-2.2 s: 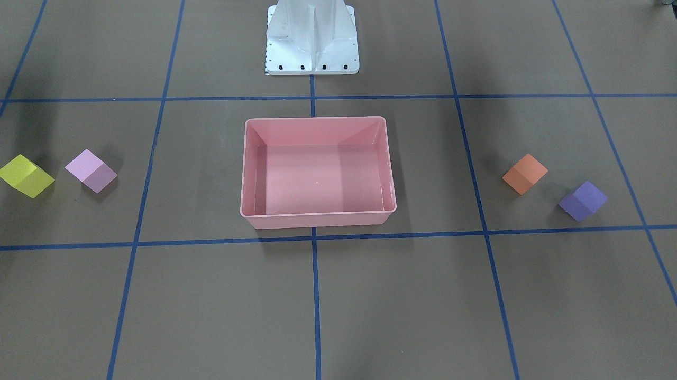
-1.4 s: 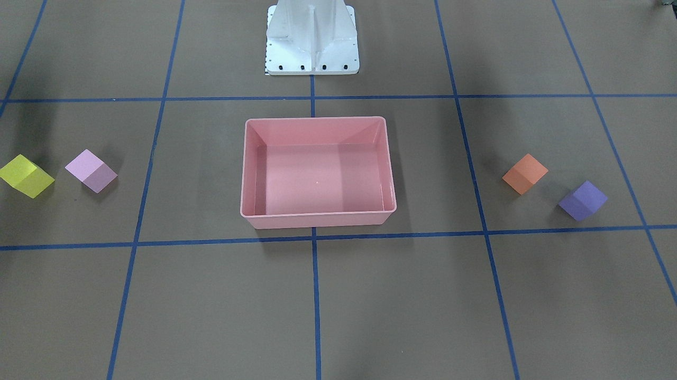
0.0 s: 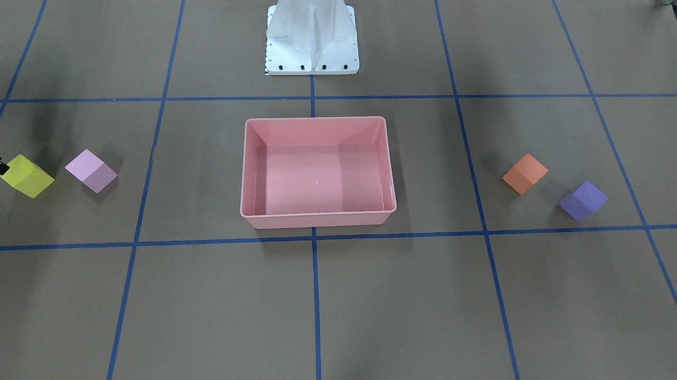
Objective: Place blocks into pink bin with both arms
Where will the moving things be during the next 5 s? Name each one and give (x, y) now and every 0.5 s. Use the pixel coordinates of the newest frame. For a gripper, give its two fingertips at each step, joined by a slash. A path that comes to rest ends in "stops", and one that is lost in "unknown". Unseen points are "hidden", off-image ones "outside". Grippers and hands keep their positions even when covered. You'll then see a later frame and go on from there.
yellow block: (26, 176) (26, 176) (26, 176) (26, 176) (26, 176) (27, 174) (33, 172) (141, 162) (249, 152) (294, 153) (299, 161)
robot's left gripper: outside outside outside outside outside outside outside outside outside/(674, 115) (673, 138)/(634, 132) (603, 147)/(569, 149)
robot's right gripper: (3, 172)/outside (18, 172)/outside (27, 172)/outside (35, 179)/(8, 163) (33, 180)/(7, 164) (32, 180)/(15, 169) (34, 177)/(18, 167) (154, 177)/(133, 170) (275, 149)/(253, 143) (309, 153)/(287, 147) (312, 155)/(284, 147)

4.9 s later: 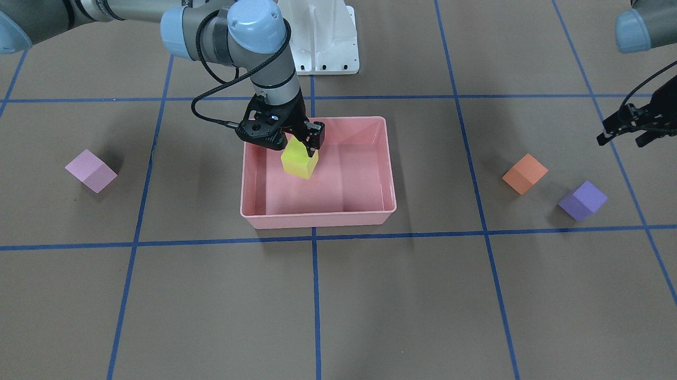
orange block: (525, 174) (525, 174) (525, 174) (525, 174) (525, 174) (523, 174) (508, 172) (452, 161) (396, 149) (364, 153) (352, 166)
robot's left gripper: (620, 146)/(585, 146) (569, 151)/(537, 159) (549, 159)/(518, 170) (546, 166)/(515, 178) (546, 166)/(517, 179) (536, 168)/(515, 177) (504, 165)/(483, 171) (429, 141)/(406, 149) (377, 135)/(356, 146) (360, 151)/(341, 161) (357, 153)/(338, 163)
robot's right gripper: (311, 155)/(285, 147) (312, 156)/(276, 146) (299, 155)/(263, 144) (294, 155)/(258, 145) (291, 156)/(255, 145) (284, 160)/(248, 149) (225, 168)/(189, 155) (148, 180)/(109, 169) (103, 184)/(63, 173) (94, 181)/(56, 170) (87, 175)/(55, 158)

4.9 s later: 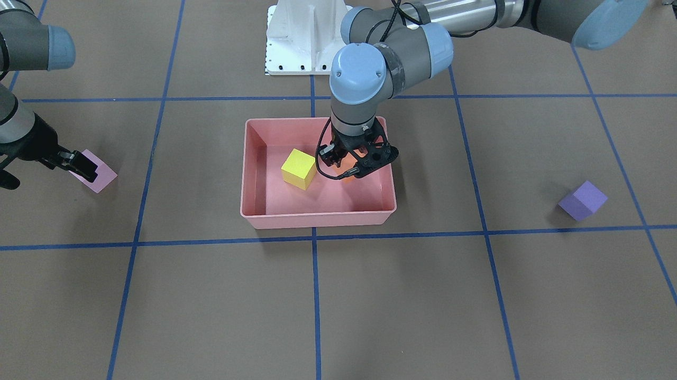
light pink block: (91, 171) (91, 171) (91, 171) (91, 170) (92, 167) (106, 163) (205, 150) (303, 138) (317, 135) (323, 137) (322, 146)
robot's left gripper: (358, 153)/(338, 163) (362, 150)/(330, 165) (361, 149)/(328, 164) (360, 147)/(326, 163) (360, 147)/(326, 163) (389, 143)/(352, 153) (456, 147)/(418, 153) (527, 154)/(487, 158) (585, 170)/(544, 176) (608, 183)/(573, 196) (619, 188)/(590, 205)
robot's right gripper: (90, 176)/(56, 160) (92, 172)/(60, 155) (98, 178)/(67, 162) (99, 179)/(70, 162) (102, 176)/(83, 164) (107, 170)/(89, 157) (208, 153)/(187, 141) (314, 138)/(293, 129) (337, 131)/(317, 123) (337, 129)/(312, 118) (321, 135)/(289, 121)

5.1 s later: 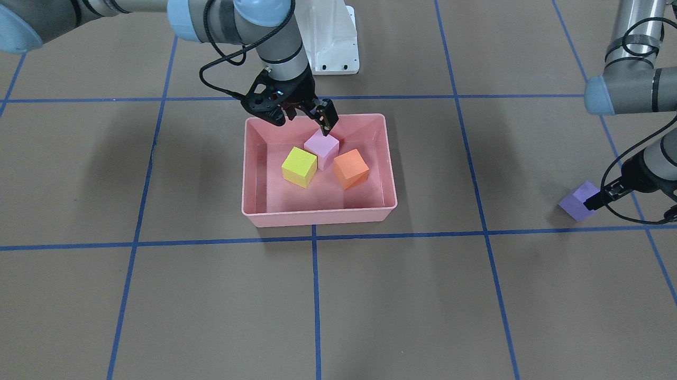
purple block: (583, 201) (583, 201) (583, 201) (570, 203) (521, 197) (445, 183) (384, 183) (323, 183) (316, 190) (312, 194) (312, 194)
robot's left gripper: (620, 187)/(592, 205) (609, 186)/(583, 206) (596, 189)/(570, 208) (587, 195)/(567, 210) (523, 195)/(506, 210) (376, 150)/(356, 163) (325, 159)/(305, 171) (332, 175)/(311, 187) (345, 171)/(312, 190) (427, 142)/(391, 149) (597, 138)/(557, 134)
robot's right gripper: (313, 138)/(281, 123) (299, 141)/(268, 125) (292, 143)/(262, 126) (270, 147)/(240, 129) (201, 161)/(171, 143) (160, 175)/(128, 158) (155, 182)/(122, 163) (154, 183)/(122, 164) (149, 184)/(117, 165) (94, 183)/(58, 165) outside

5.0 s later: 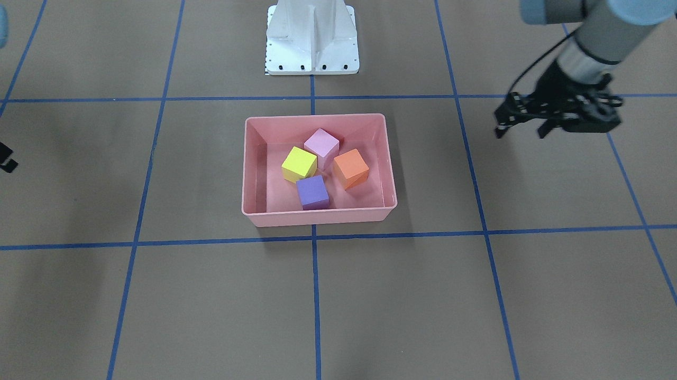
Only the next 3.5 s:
robot's left gripper: (597, 138)/(557, 134) outside outside outside stops

